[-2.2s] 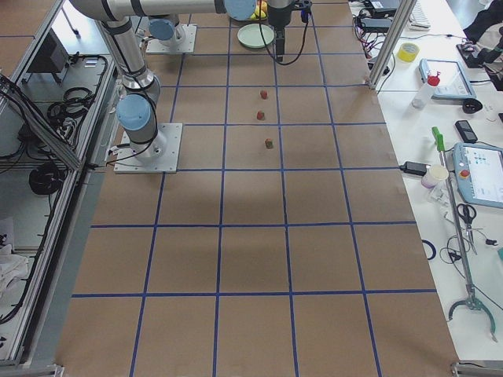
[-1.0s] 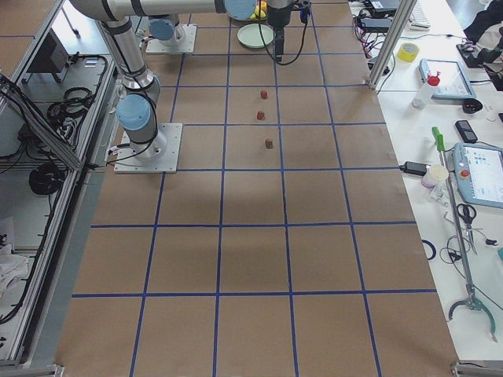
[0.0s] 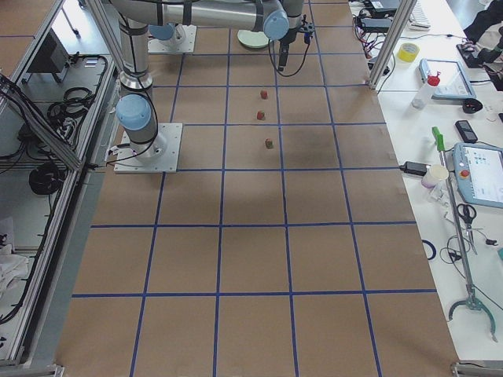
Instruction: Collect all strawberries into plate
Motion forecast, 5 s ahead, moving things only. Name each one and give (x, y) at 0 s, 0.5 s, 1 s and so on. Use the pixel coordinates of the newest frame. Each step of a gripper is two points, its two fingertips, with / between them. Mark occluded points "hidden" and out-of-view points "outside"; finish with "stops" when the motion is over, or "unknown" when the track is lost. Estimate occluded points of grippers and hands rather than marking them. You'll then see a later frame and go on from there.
red strawberry: (264, 94) (264, 94) (264, 94) (264, 94) (264, 93) (263, 84) (262, 74) (260, 69) (256, 71) hidden hidden
robot's right gripper: (281, 56)/(280, 70) (276, 78)/(275, 92) (271, 89)/(270, 102) (267, 88)/(266, 101) (265, 92)/(265, 98) (269, 86)/(268, 90) (265, 66)/(264, 71) (262, 64)/(261, 69) (266, 59)/(262, 72) (273, 71)/(270, 84) (266, 100)/(265, 113)

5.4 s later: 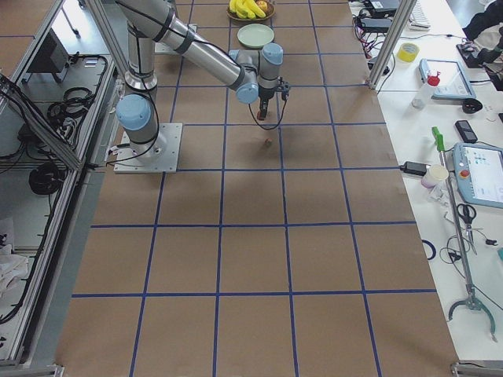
red strawberry: (260, 115) (263, 105) (265, 94) (266, 83) (264, 71) (264, 73) (263, 77) hidden hidden hidden hidden
robot's right gripper: (262, 108)/(261, 120) (261, 113)/(260, 119) (265, 101)/(264, 106) (268, 74)/(266, 79) (265, 67)/(264, 72) (265, 65)/(262, 74) (271, 66)/(268, 79) (279, 90)/(277, 103) (272, 121)/(272, 136) (267, 133)/(268, 148) (267, 140)/(268, 146)

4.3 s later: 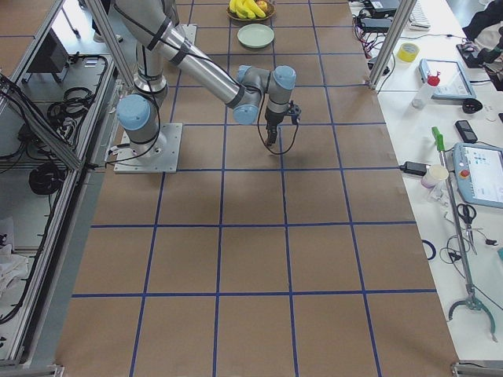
red strawberry with green top: (269, 143) (269, 143) (272, 137) (275, 122) (273, 87) (273, 78) (273, 74) (274, 71) stops
robot's right gripper: (269, 130)/(269, 145) (267, 137)/(268, 148) (269, 139)/(270, 145) (275, 120)/(275, 126) (273, 84)/(271, 90) (269, 66)/(267, 72) (267, 64)/(265, 69) (267, 61)/(264, 71) (268, 59)/(264, 72) (273, 52)/(270, 66) (283, 50)/(282, 66)

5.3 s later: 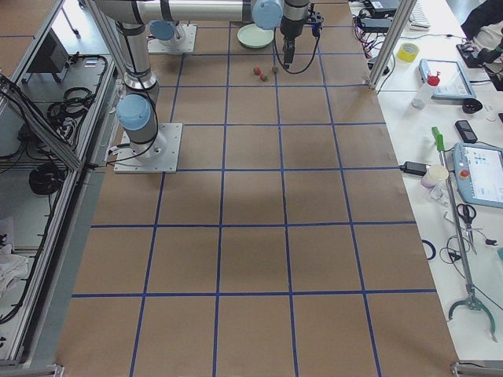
robot's left gripper: outside/(273, 2) (281, 5)/(283, 15) (282, 31)/(285, 41) (281, 50)/(284, 58) (278, 58)/(281, 67) (275, 63)/(278, 71) (274, 66)/(276, 72) (275, 68)/(276, 71) (281, 55)/(282, 59) (275, 34)/(276, 37) (260, 25)/(262, 29)
robot's right gripper: (285, 51)/(286, 68) (280, 45)/(281, 63) (278, 44)/(279, 61) (274, 39)/(275, 55) (284, 39)/(286, 55) (284, 39)/(285, 55) (280, 39)/(281, 55) stops

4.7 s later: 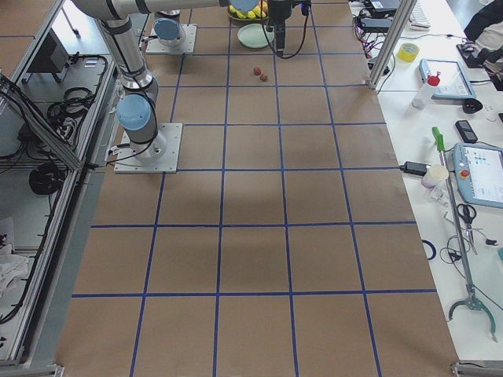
robot's left gripper: (269, 29)/(270, 32) (257, 25)/(259, 29) (253, 28)/(256, 32) (260, 19)/(266, 27) (266, 32)/(270, 39) (266, 48)/(268, 55) (263, 57)/(262, 64) (260, 64)/(259, 71) (259, 68)/(256, 76) (257, 70)/(255, 75) (259, 69)/(258, 72)

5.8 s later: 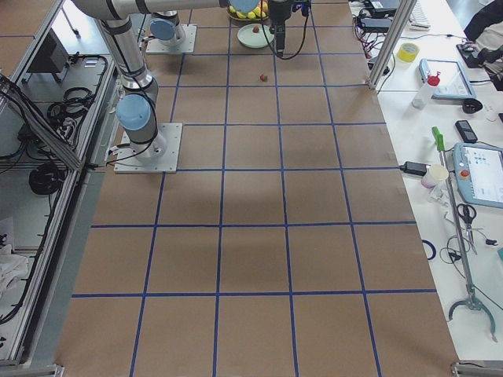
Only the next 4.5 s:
robot's left gripper: (271, 30)/(271, 34) (264, 25)/(264, 29) (263, 20)/(264, 29) (271, 28)/(272, 36) (273, 49)/(273, 56) (269, 66)/(266, 74) (264, 72)/(261, 80) (263, 77)/(262, 80) (271, 66)/(270, 69) (273, 36)/(273, 39)

